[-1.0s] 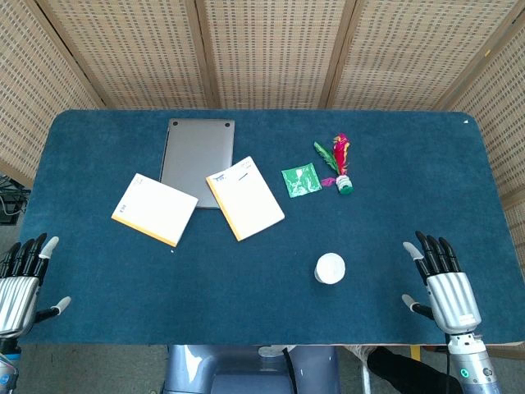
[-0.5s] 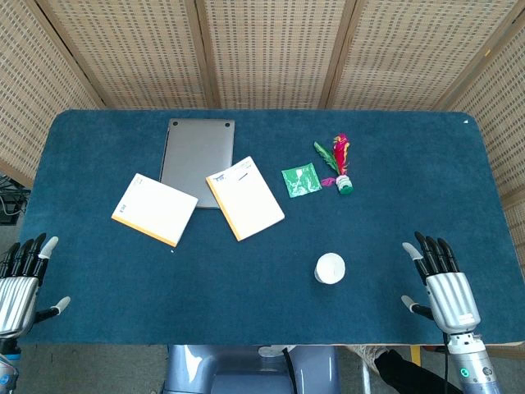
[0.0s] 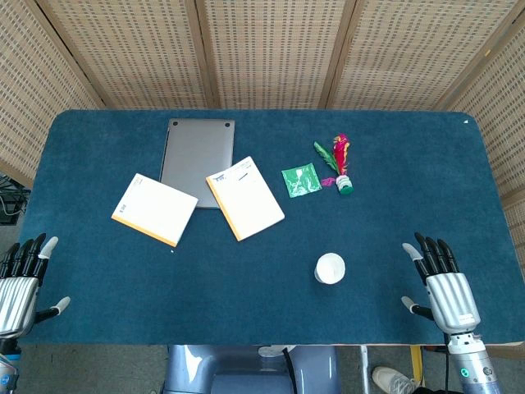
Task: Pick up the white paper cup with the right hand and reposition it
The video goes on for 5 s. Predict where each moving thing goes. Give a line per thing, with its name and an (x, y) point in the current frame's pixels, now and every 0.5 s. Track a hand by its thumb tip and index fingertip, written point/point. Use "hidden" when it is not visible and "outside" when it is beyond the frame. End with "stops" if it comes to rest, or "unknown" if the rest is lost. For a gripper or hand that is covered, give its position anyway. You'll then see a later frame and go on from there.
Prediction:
white paper cup: (330, 268) (330, 268) (330, 268) (330, 268) (330, 268) (323, 269) (306, 254) (301, 245) (303, 243) (313, 241) (315, 244)
left robot hand: (67, 300)/(56, 239) (67, 299)/(54, 238) (69, 299)/(57, 238) (70, 298)/(57, 237) (70, 299)/(59, 238) (71, 299)/(61, 239) (72, 299)/(62, 239) (73, 299)/(64, 239) (75, 299)/(68, 240) stops
right robot hand: (404, 299)/(404, 245) (378, 295)/(373, 243) (342, 295)/(328, 245) (333, 289)/(319, 246) (329, 287)/(318, 248) (323, 285)/(315, 250) (308, 269)/(304, 238) (300, 258)/(302, 227) (302, 252)/(307, 227) (322, 252)/(323, 217) (309, 265)/(305, 227)

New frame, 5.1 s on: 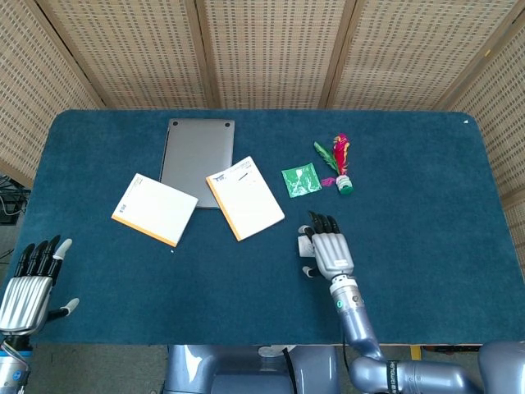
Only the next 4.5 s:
white paper cup: (315, 245) (315, 245) (313, 245) (304, 248) (296, 247) (291, 250) (292, 251) (298, 251) (308, 251) (311, 255)
left robot hand: (77, 300)/(70, 240) (79, 301)/(73, 241) (81, 302)/(75, 242) stops
right robot hand: (304, 268)/(299, 230) (303, 263)/(299, 227) (304, 260)/(301, 230) (294, 260)/(296, 232) (288, 257)/(293, 231) (283, 259)/(287, 234) (284, 261)/(288, 236) (292, 260)/(297, 234) (309, 261)/(313, 232) (321, 263)/(325, 222)

